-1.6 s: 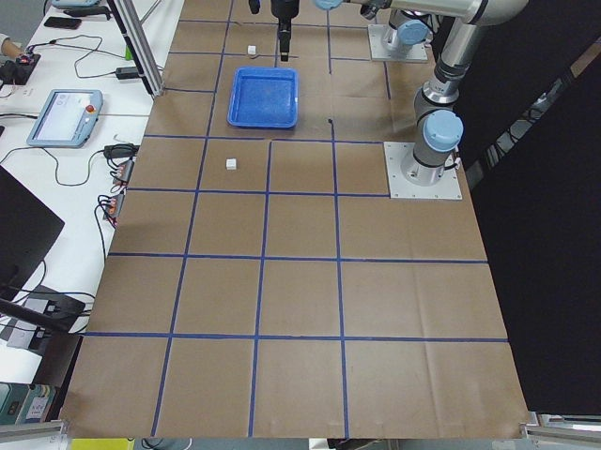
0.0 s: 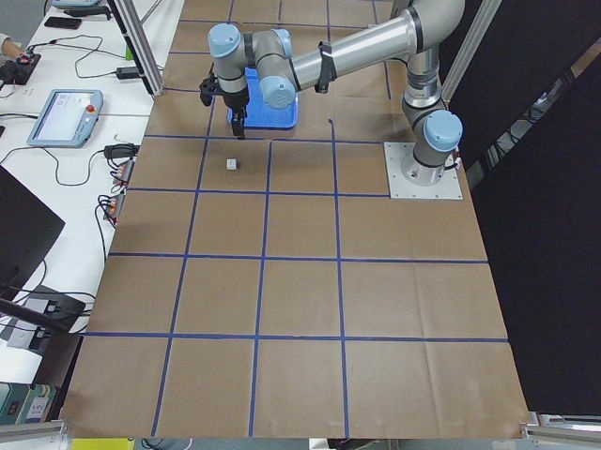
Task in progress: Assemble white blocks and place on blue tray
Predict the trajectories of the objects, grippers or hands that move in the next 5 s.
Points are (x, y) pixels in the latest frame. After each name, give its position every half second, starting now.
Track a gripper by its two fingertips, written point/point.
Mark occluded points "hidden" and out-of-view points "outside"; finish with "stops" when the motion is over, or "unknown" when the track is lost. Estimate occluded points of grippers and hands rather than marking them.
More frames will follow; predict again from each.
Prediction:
white block: (231, 164) (231, 164) (231, 164) (231, 159) (232, 149) (234, 137) (255, 102) (260, 100) (265, 99) stops
left gripper: outside outside outside outside outside outside (237, 21)/(259, 21) (239, 30)/(260, 30) (241, 38)/(261, 38) (243, 46)/(260, 46) (247, 47)/(256, 47)
right gripper: (239, 139)/(240, 129) (235, 153)/(237, 142) (231, 166)/(233, 155) (230, 166)/(232, 156) (231, 155)/(233, 146) (234, 141)/(235, 134) (252, 105)/(259, 100) (257, 102)/(264, 99) (261, 100)/(270, 98) (263, 98)/(276, 97) (260, 94)/(283, 94)

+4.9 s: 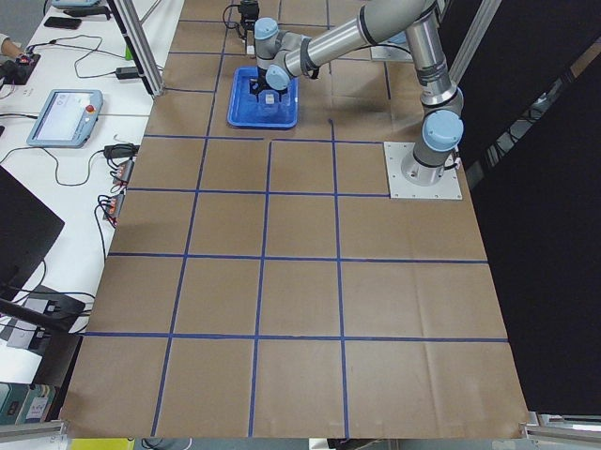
white block: (252, 51) (249, 41) (247, 31) (252, 47) (258, 66) (264, 84) (268, 92) stops
left gripper: (247, 49)/(256, 49) (245, 39)/(254, 39) (242, 29)/(252, 29) (248, 45)/(257, 45) (254, 64)/(264, 64) (260, 83)/(270, 83) (264, 89)/(274, 90) stops
right gripper: (258, 98)/(281, 98) (266, 76)/(292, 76) (274, 54)/(303, 53) (279, 54)/(301, 51) (284, 57)/(298, 51) (289, 59)/(295, 51) (294, 61)/(296, 52) (300, 61)/(301, 53) (307, 61)/(307, 53) stops

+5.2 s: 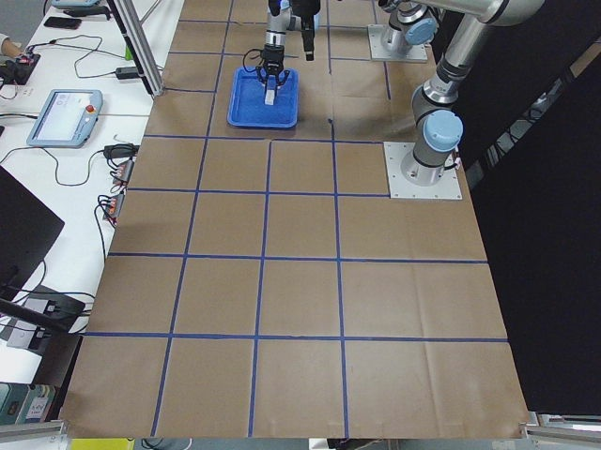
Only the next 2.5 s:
left gripper: (266, 92)/(276, 93) (260, 82)/(274, 84) (254, 72)/(271, 75) (248, 62)/(269, 66) outside outside

